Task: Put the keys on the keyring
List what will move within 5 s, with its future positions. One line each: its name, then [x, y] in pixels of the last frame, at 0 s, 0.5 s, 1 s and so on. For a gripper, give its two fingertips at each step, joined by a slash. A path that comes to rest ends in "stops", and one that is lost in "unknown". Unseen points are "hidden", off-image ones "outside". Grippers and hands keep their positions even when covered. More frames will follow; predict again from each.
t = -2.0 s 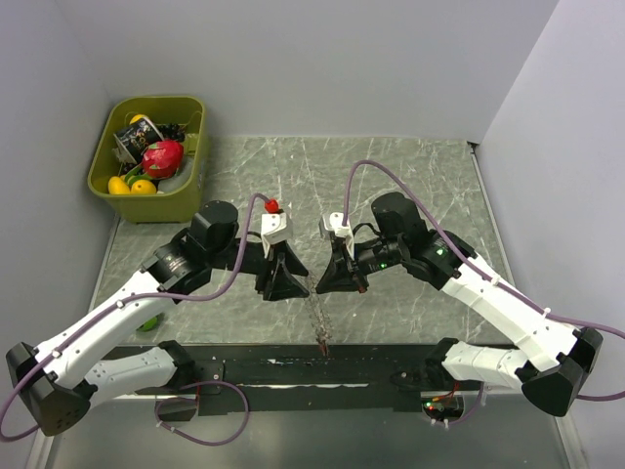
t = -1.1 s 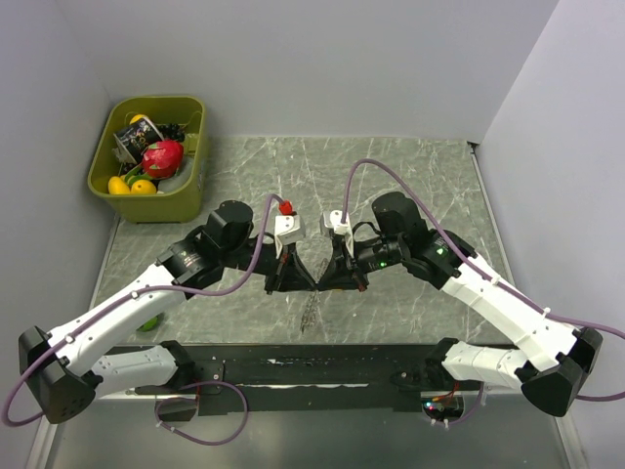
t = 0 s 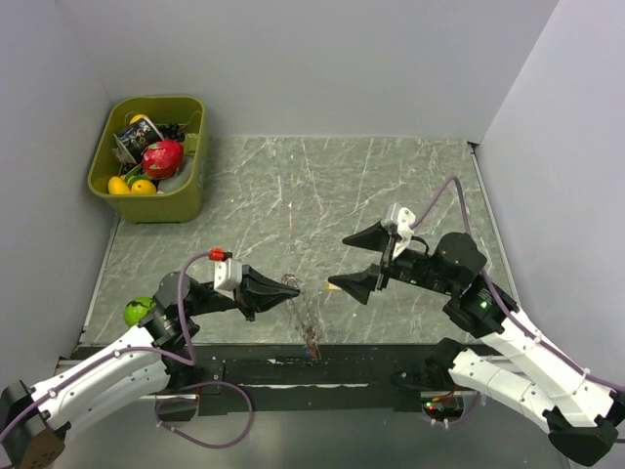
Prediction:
large metal keyring with small loops: [301, 313] [297, 296] [287, 298] [288, 299] [290, 298] [292, 298] [294, 297] [296, 297] [296, 299] [296, 299] [294, 291]
key with yellow tag: [336, 286] [336, 286] [336, 286] [336, 285] [335, 279] [335, 272] [326, 284] [322, 289] [329, 277] [321, 302] [320, 304]
robot's left gripper: [298, 291]/[298, 291] [291, 292]/[291, 292] [283, 282]/[283, 282] [286, 283]/[286, 283] [286, 283]/[286, 283] [285, 282]/[285, 282] [287, 278]/[287, 278] stops
robot's right gripper: [327, 275]/[341, 240] [327, 245]/[354, 232] [334, 268]/[352, 263] [336, 282]/[343, 280] [341, 287]/[341, 287] [342, 270]/[342, 270] [338, 275]/[338, 275] [327, 283]/[327, 283] [333, 270]/[333, 270] [320, 297]/[337, 285] [316, 300]/[329, 291]

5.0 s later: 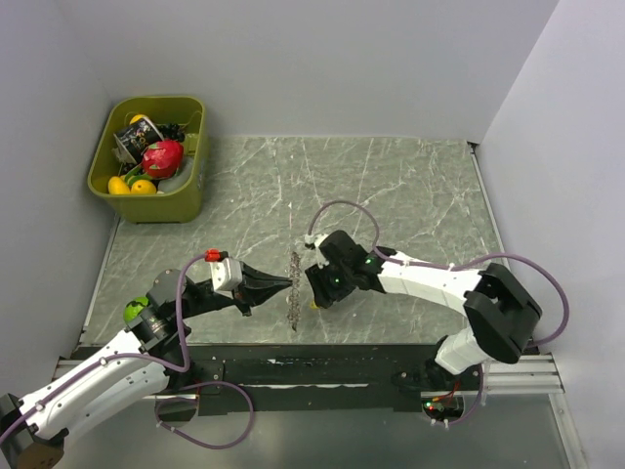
large metal keyring with small loops: [294, 290] [292, 302] [295, 296] [295, 292] [298, 291] [312, 284] [321, 267] [298, 277] [291, 286] [297, 295] [300, 287]
key with yellow tag: [320, 304] hidden [316, 303] [318, 298] [326, 284] [323, 259] [330, 262] [336, 270] [326, 274] [307, 279] [305, 280]
robot's left gripper: [291, 281]/[291, 281] [290, 282]/[290, 282] [290, 282]/[290, 282] [290, 280]/[290, 280] [298, 269]/[298, 269] [313, 264]/[313, 264] [312, 257]/[312, 257] [283, 264]/[283, 264] [284, 265]/[284, 265] [298, 276]/[298, 276] [295, 273]/[295, 273]
robot's right gripper: [316, 304]/[330, 295] [316, 314]/[328, 304] [325, 305]/[331, 301] [331, 299]/[331, 299] [332, 280]/[332, 280] [324, 253]/[324, 253] [331, 255]/[331, 255] [344, 274]/[344, 274] [320, 272]/[320, 272] [303, 271]/[303, 271] [306, 274]/[306, 274]

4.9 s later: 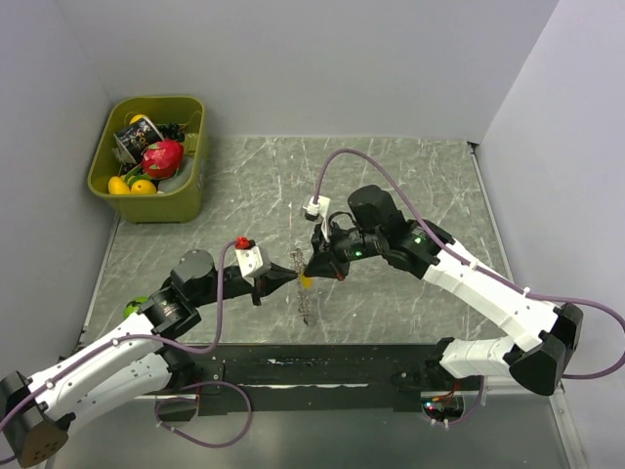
large metal keyring with small loops: [302, 286] [294, 288] [288, 279] [298, 282] [300, 285] [296, 282] [299, 285] [302, 288] [301, 291] [303, 288] [299, 284]
robot's right gripper: [305, 273]/[305, 273] [308, 272]/[308, 272] [311, 271]/[311, 271] [306, 274]/[306, 274] [304, 274]/[304, 274] [302, 273]/[302, 273] [300, 282]/[304, 263] [308, 279]/[307, 256] [299, 273]/[298, 257] [297, 276]/[297, 265] [297, 267]/[297, 267]

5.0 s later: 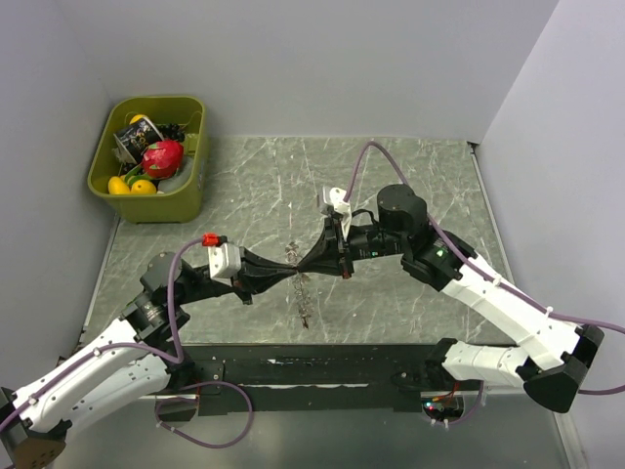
large metal keyring with small loops: [299, 283] [304, 281] [306, 285] [308, 280] [308, 286] [311, 283] [302, 275] [303, 278] [305, 278] [304, 277] [306, 287]
key with yellow tag: [304, 277] [311, 270] [316, 270] [316, 270] [316, 269] [318, 271] [310, 271] [310, 270] [309, 269] [310, 270] [312, 275]
robot's left gripper: [295, 269]/[295, 269] [288, 244]/[292, 263] [304, 254]/[305, 271] [308, 252]/[309, 265] [310, 256]/[310, 259] [311, 264]/[311, 264] [301, 260]/[301, 260] [301, 258]/[301, 258] [302, 258]/[302, 258] [305, 256]/[305, 256] [307, 256]/[308, 268]
robot's right gripper: [297, 266]/[297, 266] [305, 258]/[305, 258] [312, 261]/[312, 261] [311, 259]/[311, 259] [312, 259]/[312, 259] [314, 261]/[318, 245] [321, 263]/[326, 233] [307, 257]/[307, 253] [306, 258]/[306, 255] [306, 256]/[306, 256] [306, 263]/[306, 263]

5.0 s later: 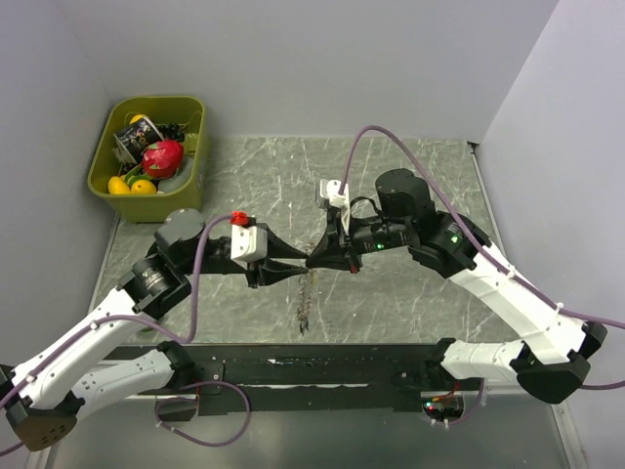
large metal keyring with small loops: [306, 288] [310, 288] [301, 281] [294, 271] [298, 273] [285, 264] [293, 280] [295, 279] [293, 284] [293, 289] [295, 282]
key with yellow tag: [312, 276] [314, 276] [308, 273] [299, 265] [303, 263] [301, 267] [301, 265] [300, 263] [298, 266] hidden [296, 269]
robot's left gripper: [308, 257]/[308, 269] [308, 266]/[308, 266] [302, 268]/[302, 268] [293, 256]/[293, 256] [295, 253]/[295, 253] [294, 252]/[294, 252] [293, 253]/[293, 253] [290, 254]/[290, 254] [291, 258]/[291, 258] [297, 263]/[297, 263] [296, 265]/[296, 265]
robot's right gripper: [306, 263]/[306, 263] [307, 264]/[307, 264] [320, 268]/[324, 242] [307, 268]/[308, 253] [303, 280]/[304, 253] [300, 263]/[300, 262] [301, 261]/[301, 261] [301, 273]/[303, 256] [313, 271]/[316, 244] [292, 263]/[292, 262] [292, 263]/[292, 263]

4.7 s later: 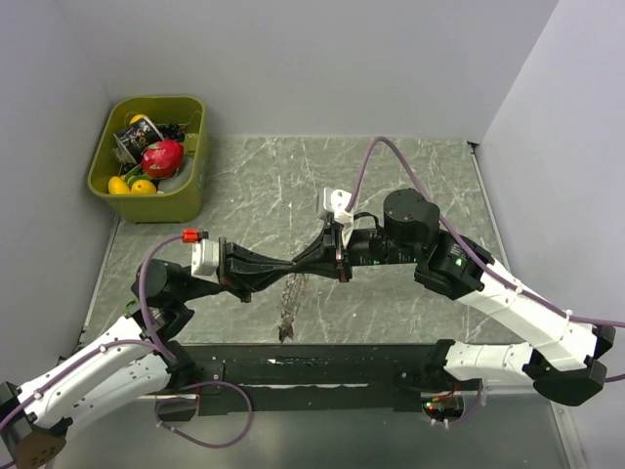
large metal keyring with small loops: [293, 291] [296, 276] [293, 284] [306, 275] [337, 251] [359, 227] [341, 248] stops
key with yellow tag: hidden [296, 269] [298, 268] [312, 263] [339, 243] [357, 223] [333, 267] stops
robot's left gripper: [296, 264]/[296, 264] [293, 264]/[293, 264] [292, 261]/[292, 261] [310, 253]/[310, 253] [350, 226]/[350, 226] [351, 228]/[351, 228] [322, 250]/[328, 257] [311, 236]/[330, 257] [289, 246]/[310, 263] [251, 243]/[276, 256] [222, 231]/[249, 235]
robot's right gripper: [292, 263]/[292, 263] [294, 272]/[298, 245] [315, 275]/[328, 231] [317, 289]/[331, 252] [324, 291]/[339, 256] [322, 293]/[337, 260] [317, 297]/[331, 264] [311, 299]/[325, 267] [305, 302]/[320, 272] [325, 269]/[347, 253] [369, 240]/[396, 234]

